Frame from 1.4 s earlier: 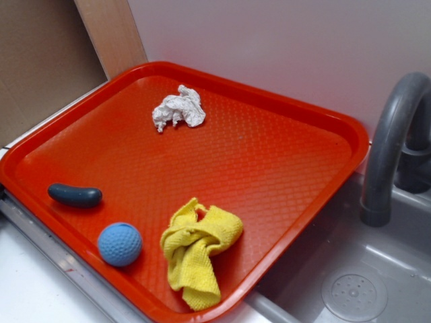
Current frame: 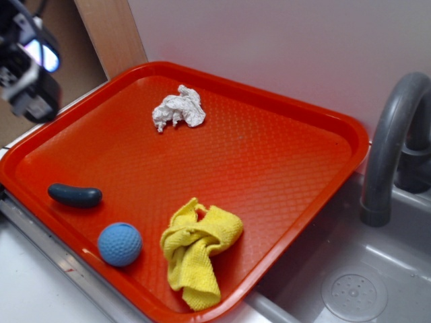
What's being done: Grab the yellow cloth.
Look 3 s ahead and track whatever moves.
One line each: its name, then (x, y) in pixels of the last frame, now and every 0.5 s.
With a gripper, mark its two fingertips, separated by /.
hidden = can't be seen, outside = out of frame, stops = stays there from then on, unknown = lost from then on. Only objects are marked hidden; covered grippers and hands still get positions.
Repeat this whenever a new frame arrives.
yellow cloth: (199, 250) (199, 250) (201, 252) (200, 258) (176, 222) (120, 138) (66, 77)
robot's right gripper: (60, 64)/(62, 98) (145, 153)/(140, 198) (196, 211)/(193, 267) (201, 232)/(201, 290) (188, 212)/(194, 237) (122, 135)/(132, 143) (41, 57)/(52, 60)

